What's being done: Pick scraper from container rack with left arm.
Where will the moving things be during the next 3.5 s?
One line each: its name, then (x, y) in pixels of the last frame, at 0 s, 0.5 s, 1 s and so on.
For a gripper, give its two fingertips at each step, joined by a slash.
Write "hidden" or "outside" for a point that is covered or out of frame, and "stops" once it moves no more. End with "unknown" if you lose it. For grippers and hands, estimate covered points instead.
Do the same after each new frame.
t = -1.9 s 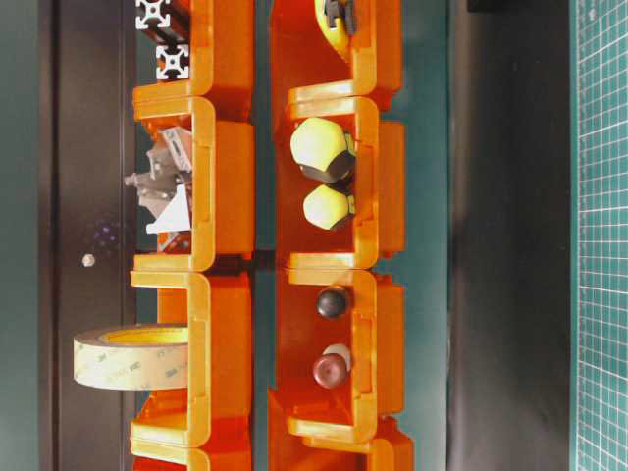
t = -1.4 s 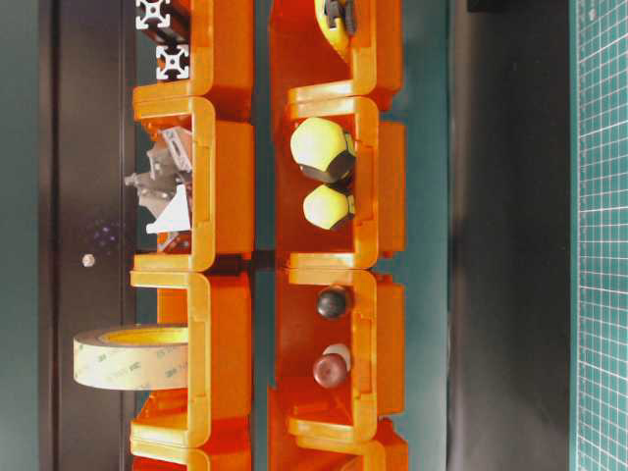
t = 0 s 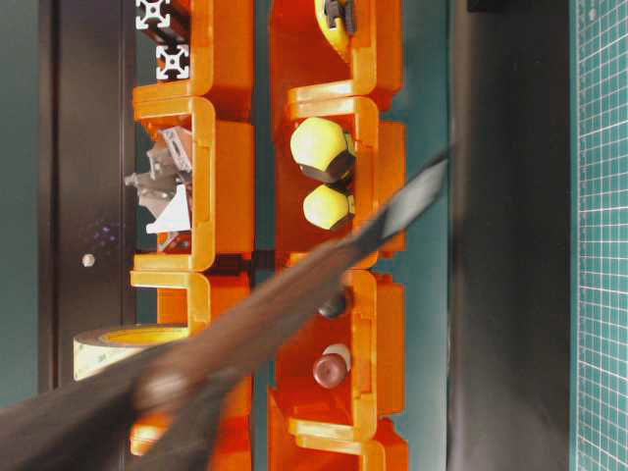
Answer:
scraper with wooden handle: (286, 296) (462, 238) (481, 235) (500, 232) (515, 230) hidden hidden hidden
black robot gripper: (188, 343)/(234, 377) (385, 263)/(428, 289) (371, 245)/(445, 289) (358, 228)/(462, 289) (347, 231)/(481, 311) (349, 294)/(504, 394) outside outside

